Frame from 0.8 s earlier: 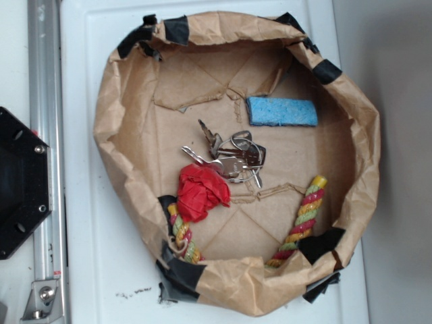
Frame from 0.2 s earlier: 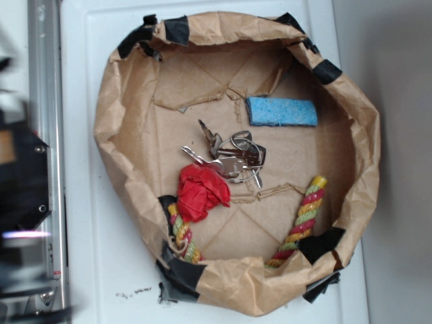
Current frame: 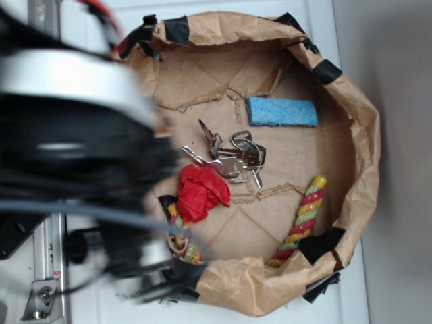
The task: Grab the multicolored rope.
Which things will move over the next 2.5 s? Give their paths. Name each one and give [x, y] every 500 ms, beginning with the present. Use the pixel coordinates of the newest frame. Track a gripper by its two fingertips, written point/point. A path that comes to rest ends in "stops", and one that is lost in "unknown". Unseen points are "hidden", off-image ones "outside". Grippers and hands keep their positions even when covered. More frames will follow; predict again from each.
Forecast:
multicolored rope: [251, 238] [251, 238] hidden [251, 238] hidden [215, 224]
bunch of keys: [231, 155] [231, 155] [231, 155] [231, 155] [231, 155] [215, 144]
black robot gripper: [140, 155]/[135, 228] [205, 145]/[238, 199] [283, 189]/[267, 244] [313, 215]/[300, 257] [313, 215]/[311, 236] [247, 199]/[244, 216]

